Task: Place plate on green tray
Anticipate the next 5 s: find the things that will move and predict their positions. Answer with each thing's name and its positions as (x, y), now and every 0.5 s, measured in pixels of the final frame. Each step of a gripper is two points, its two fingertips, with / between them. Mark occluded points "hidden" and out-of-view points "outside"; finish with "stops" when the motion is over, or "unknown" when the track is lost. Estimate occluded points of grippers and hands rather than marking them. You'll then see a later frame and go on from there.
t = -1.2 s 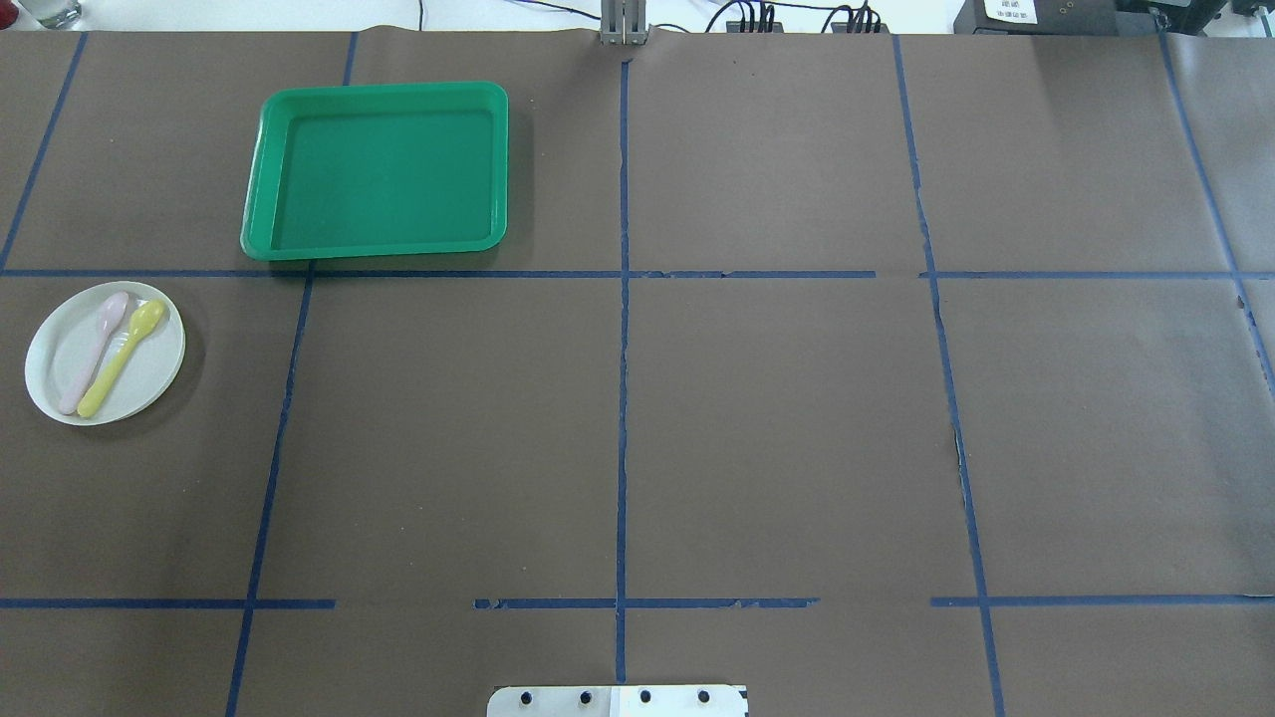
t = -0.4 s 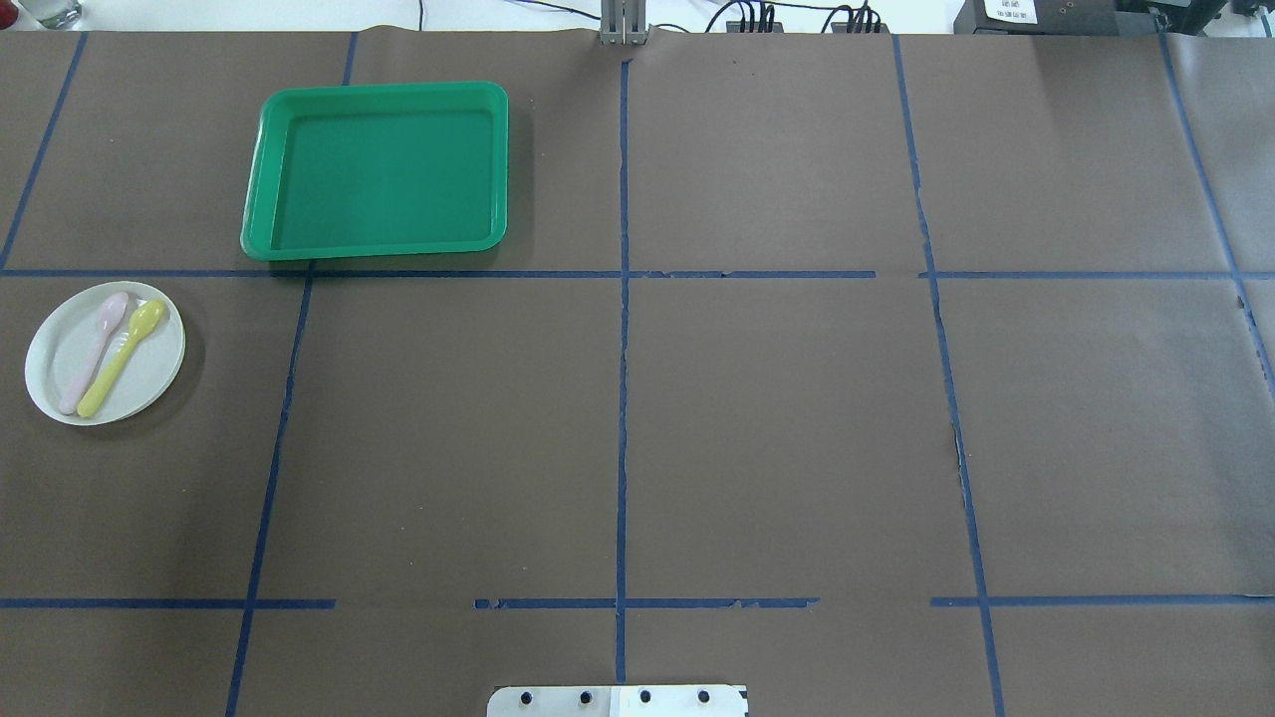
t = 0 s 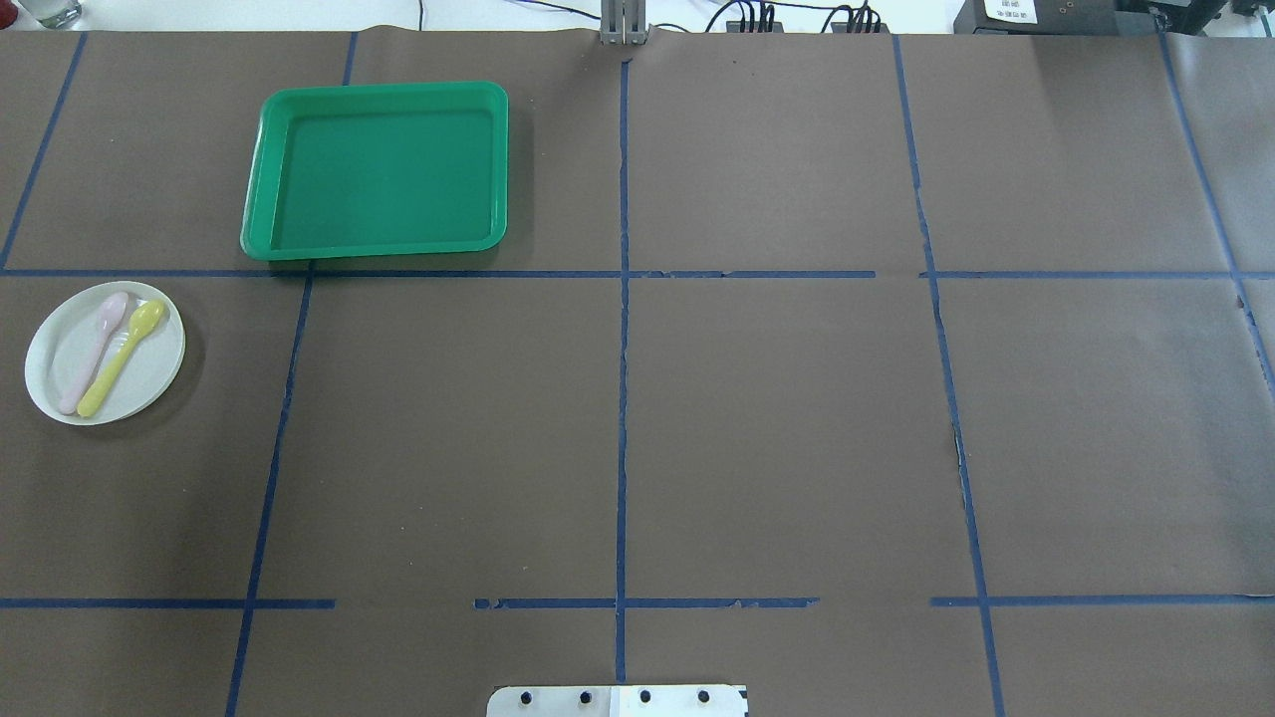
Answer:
white plate: (106, 353) (106, 353) (106, 353) (106, 353) (106, 353) (107, 353) (102, 355) (99, 337) (132, 263) (243, 189) (340, 155)
pink spoon: (94, 351) (94, 351) (94, 351) (94, 351) (94, 351) (95, 351) (92, 353) (92, 335) (121, 260) (229, 188) (324, 155)
yellow spoon: (122, 356) (122, 356) (122, 356) (122, 356) (122, 356) (123, 356) (119, 360) (118, 343) (147, 267) (255, 190) (350, 155)
black robot gripper: outside (28, 335)/(6, 347) (38, 337)/(15, 348) (57, 343)/(30, 352) (69, 347)/(43, 354) (59, 349)/(46, 354) (45, 352)/(40, 356) (39, 335)/(35, 339) (69, 267)/(65, 272) (180, 203)/(175, 209) (281, 178)/(275, 183)

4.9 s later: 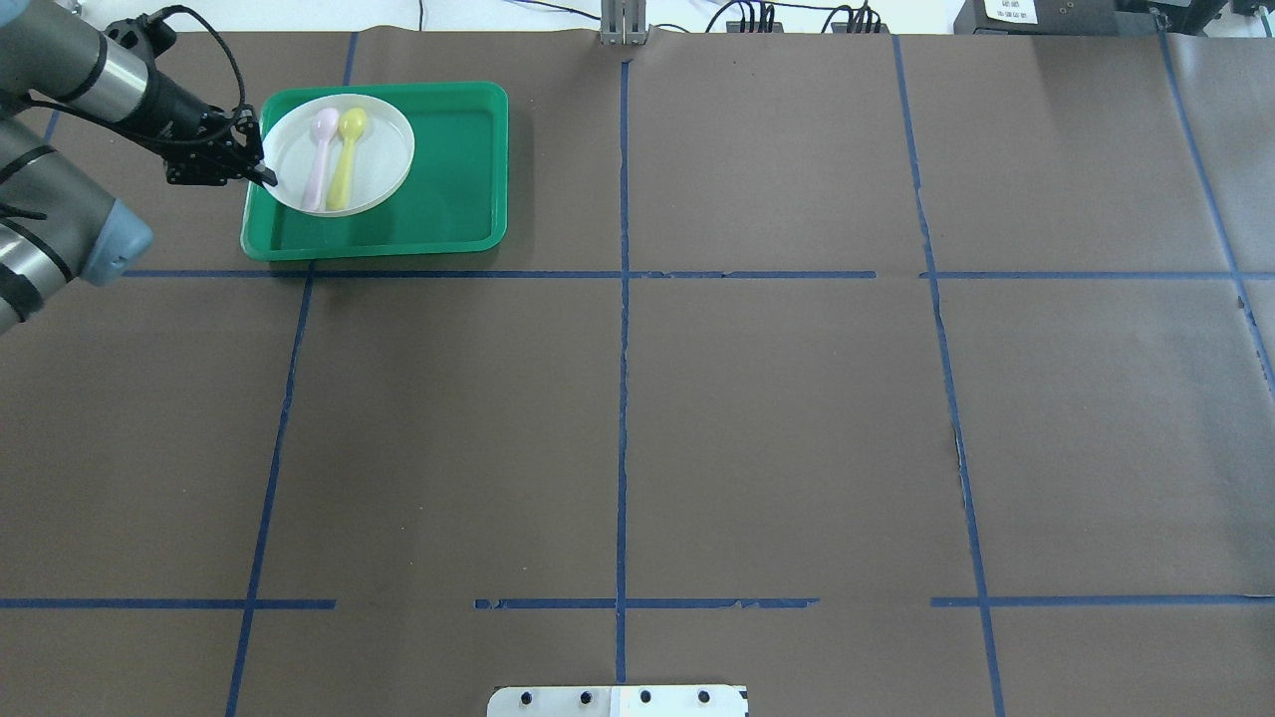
white plate: (337, 155) (357, 152) (374, 151) (377, 155) stops
pink spoon: (321, 155) (340, 153) (355, 153) (362, 157) (370, 160) stops
yellow spoon: (347, 155) (365, 152) (379, 151) (387, 157) (395, 164) stops
black robot gripper: (277, 177)/(271, 183) (301, 180)/(295, 184) (319, 181)/(313, 187) (301, 162)/(275, 180) (283, 143)/(235, 172) (267, 125)/(199, 165) outside outside outside outside outside

